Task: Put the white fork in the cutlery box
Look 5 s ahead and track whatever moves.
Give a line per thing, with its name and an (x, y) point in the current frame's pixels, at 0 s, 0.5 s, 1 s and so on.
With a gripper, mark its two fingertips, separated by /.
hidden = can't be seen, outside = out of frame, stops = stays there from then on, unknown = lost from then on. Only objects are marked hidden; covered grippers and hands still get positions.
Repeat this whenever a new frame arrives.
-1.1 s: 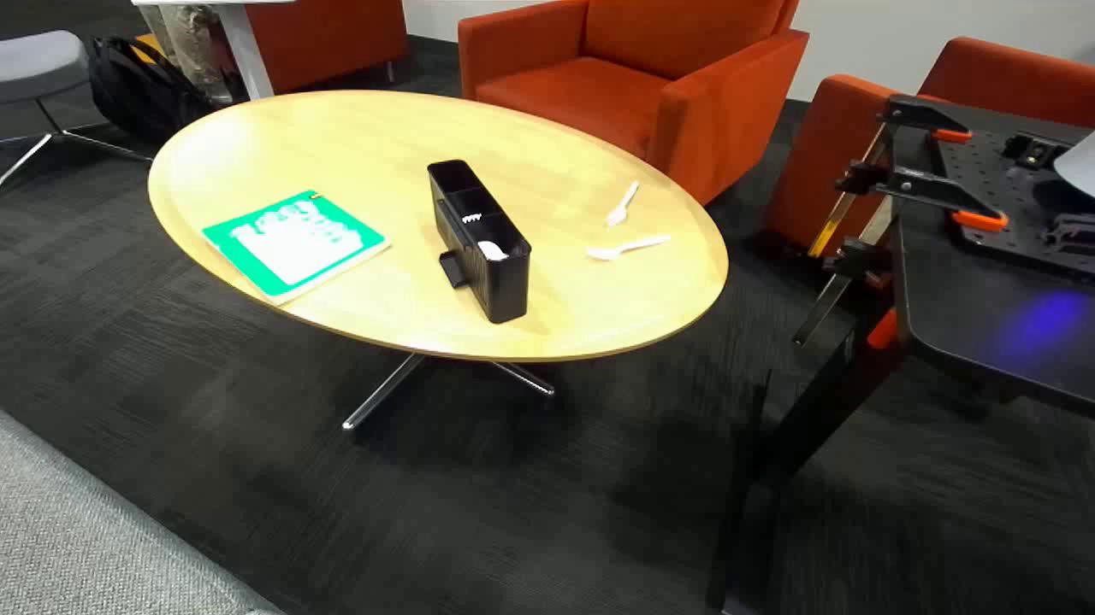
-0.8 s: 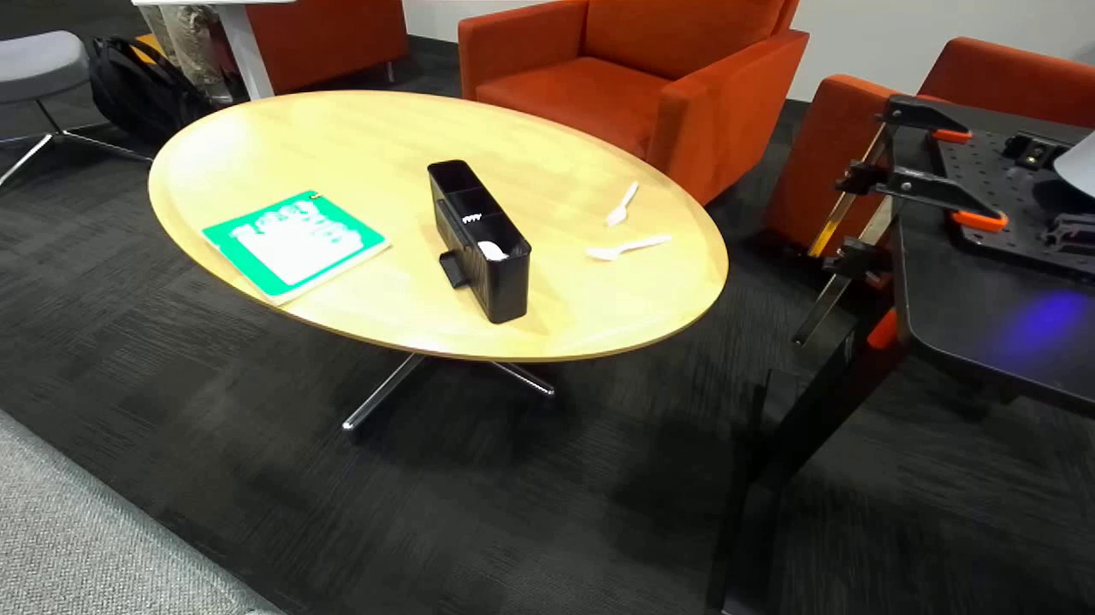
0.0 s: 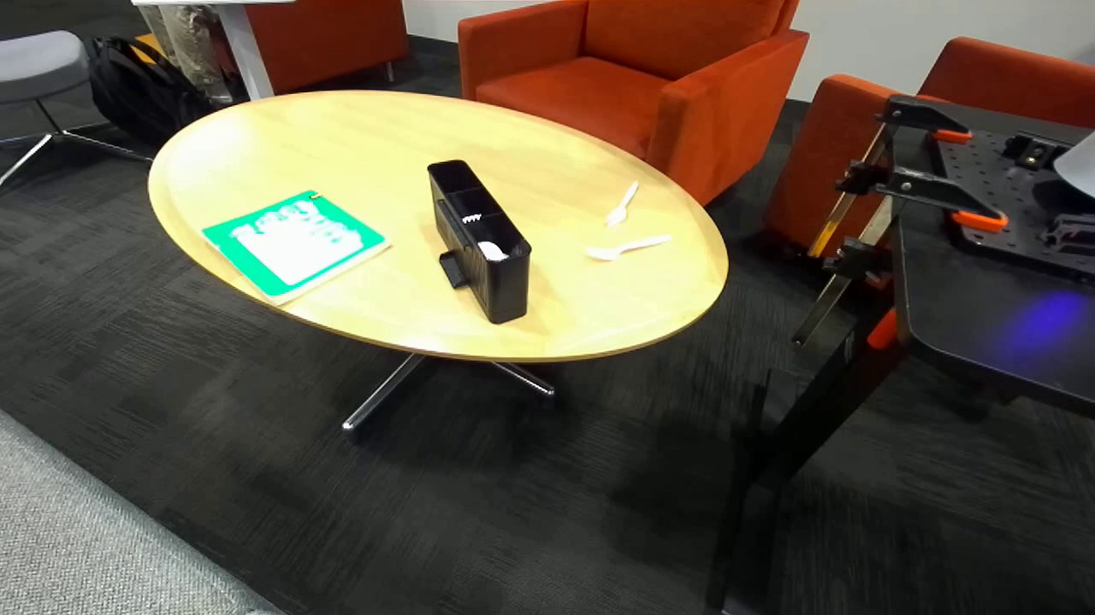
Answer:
white plastic fork: (623, 205) (623, 205) (623, 205) (623, 205) (622, 205) (620, 205) (617, 205) (590, 168) (518, 62) (481, 33) (467, 65)
gripper: outside (717, 69)/(654, 78) (710, 129)/(649, 133) (690, 144)/(634, 140) (663, 193)/(615, 182) (643, 214)/(614, 205) (622, 207)/(618, 205) (594, 171)/(591, 170) (519, 64)/(516, 61) (483, 46)/(480, 42) (470, 80)/(467, 77)

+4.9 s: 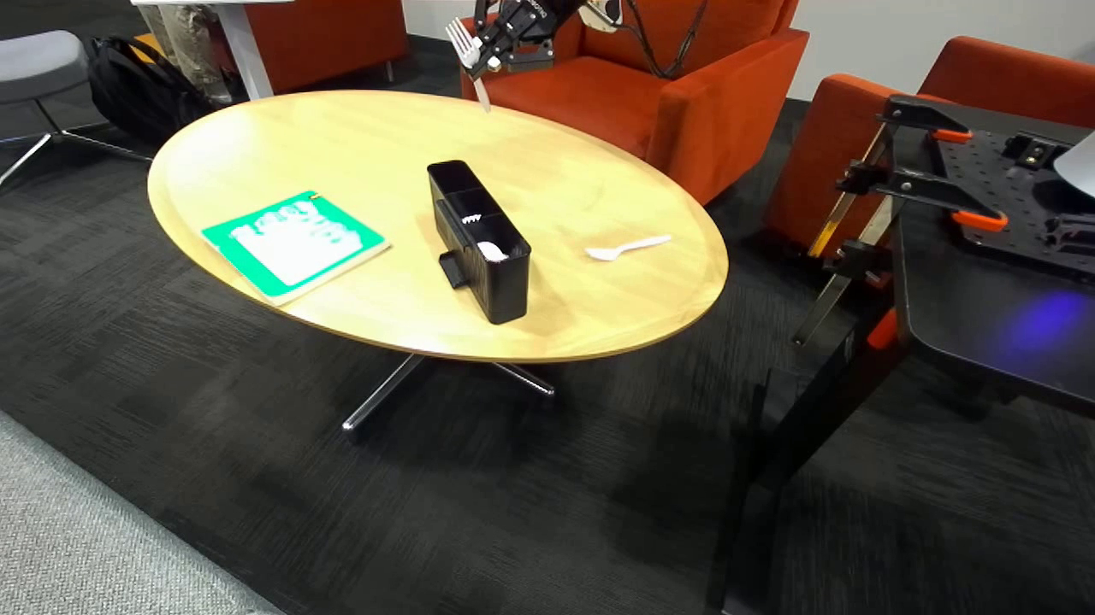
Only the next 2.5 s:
white plastic fork: (469, 63) (456, 74) (435, 111) (433, 145) (455, 198) (469, 220)
gripper: (473, 80)/(470, 77) (458, 90)/(455, 86) (437, 126)/(434, 122) (435, 156)/(433, 153) (456, 178)/(433, 154) (478, 159)/(430, 114)

